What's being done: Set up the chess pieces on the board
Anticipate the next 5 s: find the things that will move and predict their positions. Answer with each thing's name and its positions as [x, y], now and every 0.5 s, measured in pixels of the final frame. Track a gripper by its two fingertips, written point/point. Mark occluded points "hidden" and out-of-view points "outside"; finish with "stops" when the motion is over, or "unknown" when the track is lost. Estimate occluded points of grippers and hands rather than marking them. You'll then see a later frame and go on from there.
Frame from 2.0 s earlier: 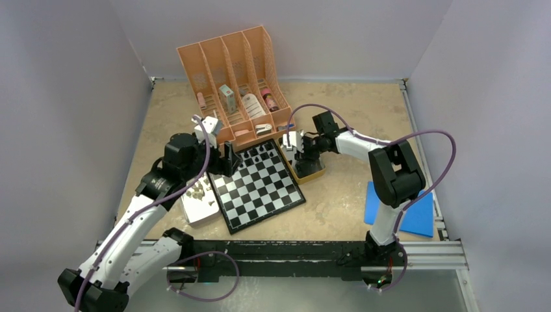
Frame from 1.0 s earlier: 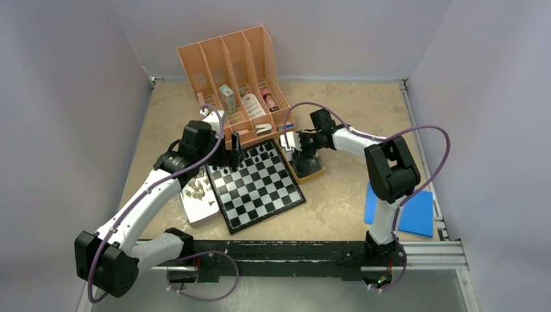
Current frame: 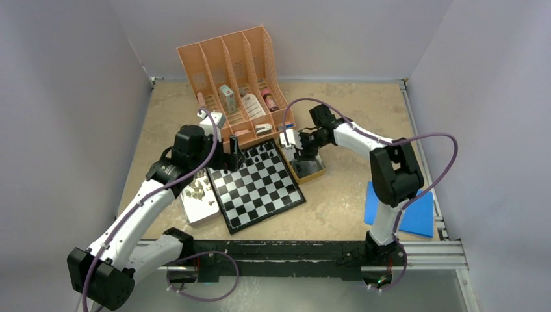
robot's left gripper: [223, 153]/[245, 158] [226, 154]/[247, 160] [226, 154]/[247, 160] [226, 153]/[247, 160] [226, 153]/[247, 160] [227, 156]/[249, 161] [240, 154]/[254, 154] [255, 147]/[260, 146] [262, 149]/[265, 148] [266, 147]/[268, 146] [271, 149]/[272, 149]
robot's right gripper: [296, 161]/[294, 149] [295, 172]/[294, 160] [297, 173]/[297, 163] [296, 169]/[296, 163] [300, 160]/[301, 155] [300, 155]/[300, 149] [296, 143]/[296, 137] [277, 152]/[277, 145] [273, 155]/[272, 148] stops

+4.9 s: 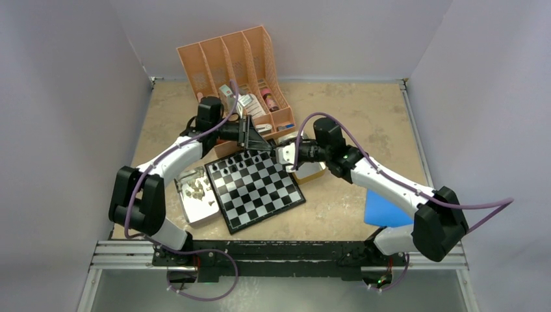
black chess pawn: [274, 150] [274, 150] [271, 147] [254, 139] [238, 154] [226, 169] [229, 168] stops
robot's left gripper: [270, 148]/[271, 148] [272, 149]/[272, 149] [270, 146]/[271, 146] [252, 135]/[253, 135] [226, 149]/[227, 149] [216, 163]/[217, 162] [217, 159]/[218, 158] stops
robot's right gripper: [272, 156]/[271, 149] [272, 156]/[271, 149] [272, 160]/[271, 144] [268, 161]/[273, 132] [268, 141]/[286, 125] [281, 131]/[303, 123] stops

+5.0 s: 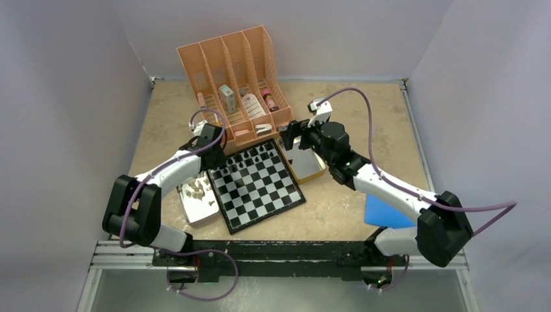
black chess pawn: [291, 161] [291, 161] [291, 161] [291, 161] [291, 161] [291, 161] [291, 161] [291, 161] [291, 160] [293, 155] [291, 148]
robot's left gripper: [219, 162]/[221, 161] [218, 163]/[222, 161] [220, 160]/[224, 158] [220, 150]/[225, 148] [228, 140]/[241, 142] [235, 142]/[248, 147] [229, 143]/[244, 149] [225, 143]/[241, 149] [223, 144]/[239, 150] [224, 145]/[240, 150] [245, 146]/[255, 148]
robot's right gripper: [281, 132]/[303, 125] [280, 133]/[303, 126] [281, 135]/[303, 128] [288, 136]/[307, 133] [295, 143]/[299, 142] [294, 148]/[300, 147] [291, 157]/[297, 155] [288, 159]/[294, 156] [292, 156]/[295, 155] [295, 153]/[298, 152] [296, 143]/[299, 142]

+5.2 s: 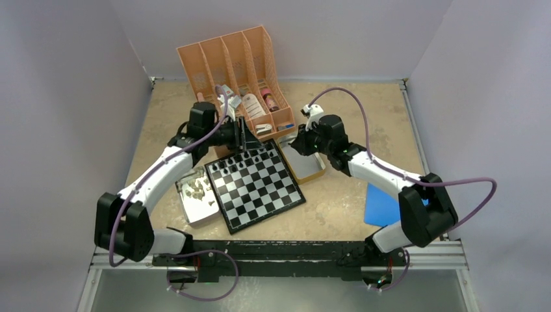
black chess pawn: [289, 146] [280, 144] [278, 145] [278, 145] [277, 145] [277, 145] [274, 146] [252, 148] [221, 160] [216, 172] [216, 173]
robot's left gripper: [259, 146]/[264, 146] [270, 144]/[273, 143] [272, 144]/[276, 142] [276, 144]/[278, 143] [277, 144]/[278, 143] [278, 143]/[279, 143] [275, 146]/[276, 146] [249, 148]/[251, 147] [220, 155]/[221, 155] [214, 170]/[216, 169] [213, 170]/[215, 169]
robot's right gripper: [292, 144]/[294, 143] [283, 143]/[284, 142] [280, 145]/[282, 144] [279, 146]/[281, 145] [279, 146]/[281, 145] [279, 145]/[280, 144] [277, 149]/[286, 143] [279, 148]/[294, 137] stops

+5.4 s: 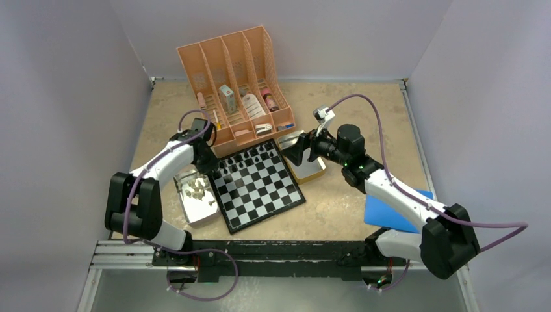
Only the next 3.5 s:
robot's left gripper: [214, 172]/[215, 171] [214, 172]/[216, 171] [214, 173]/[216, 171] [213, 174]/[216, 172] [214, 172]/[216, 171] [213, 171]/[216, 169] [207, 153]/[219, 147] [222, 140]/[233, 142]
robot's right gripper: [282, 151]/[297, 140] [282, 152]/[298, 141] [282, 152]/[298, 141] [282, 152]/[298, 141] [282, 153]/[298, 142] [282, 153]/[297, 142] [283, 153]/[299, 144] [300, 128]/[322, 126]

